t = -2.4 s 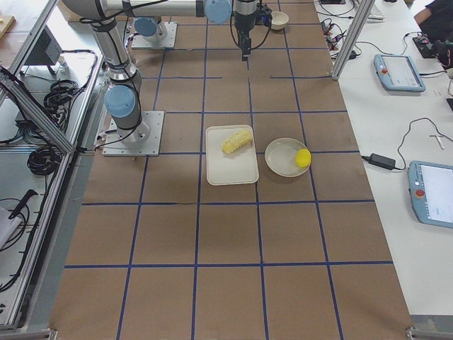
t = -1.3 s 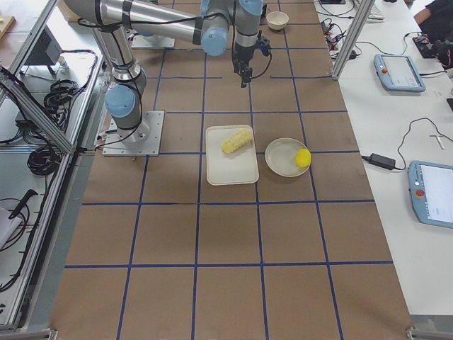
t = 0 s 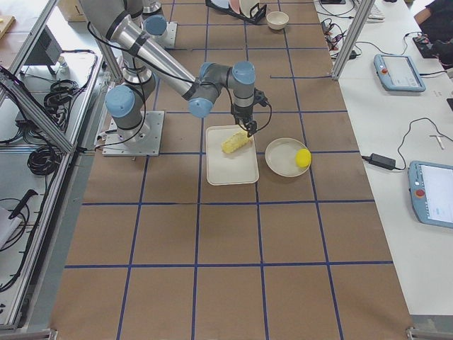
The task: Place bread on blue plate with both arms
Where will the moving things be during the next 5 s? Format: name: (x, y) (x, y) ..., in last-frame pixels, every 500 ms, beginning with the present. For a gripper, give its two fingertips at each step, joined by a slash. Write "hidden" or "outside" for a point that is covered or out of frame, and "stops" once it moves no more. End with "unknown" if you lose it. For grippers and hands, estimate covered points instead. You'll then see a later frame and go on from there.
yellow bread: (236, 141) (236, 141) (236, 141) (236, 141) (236, 141) (237, 141) (237, 140) (238, 140) (238, 138) (238, 124) (238, 105)
robot's right gripper: (237, 123)/(249, 136) (238, 128)/(249, 141) (235, 132)/(246, 144) (234, 134)/(244, 147) (231, 134)/(241, 147) (230, 134)/(239, 148) (231, 136)/(239, 147) (237, 141)/(239, 144) (238, 140)/(239, 142) (236, 128)/(237, 131) (237, 94)/(238, 96)

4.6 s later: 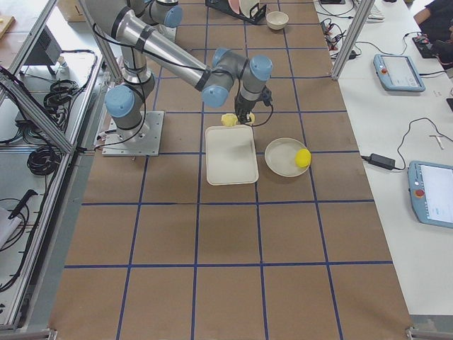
yellow bread: (238, 119) (238, 99) (238, 79) (239, 63) (244, 64) (248, 64) (252, 65) (256, 67) stops
robot's left gripper: outside outside outside (247, 11)/(248, 12) (256, 41)/(256, 41) (256, 52)/(257, 53) (254, 21)/(257, 27) outside outside outside outside
robot's right gripper: (237, 121)/(238, 123) (237, 82)/(238, 85) (236, 64)/(237, 66) (239, 66)/(240, 68) (243, 66)/(244, 68) (246, 61)/(246, 63) (252, 67)/(253, 69) (257, 70)/(257, 72) (257, 68)/(258, 69) (257, 67)/(258, 70) (261, 56)/(267, 65)

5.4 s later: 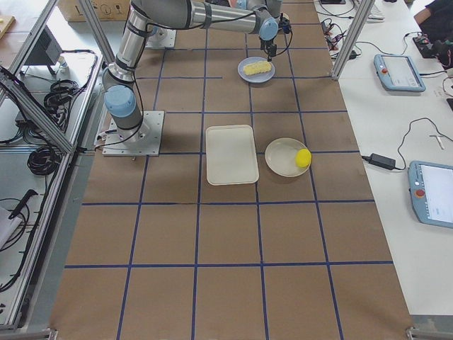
robot's right gripper: (262, 50)/(268, 61) (260, 55)/(267, 66) (248, 65)/(253, 79) (241, 74)/(245, 88) (237, 68)/(241, 83) (243, 64)/(248, 79) (243, 57)/(249, 71) (244, 54)/(249, 68) (243, 52)/(248, 66) (242, 50)/(248, 64) (241, 49)/(247, 62)

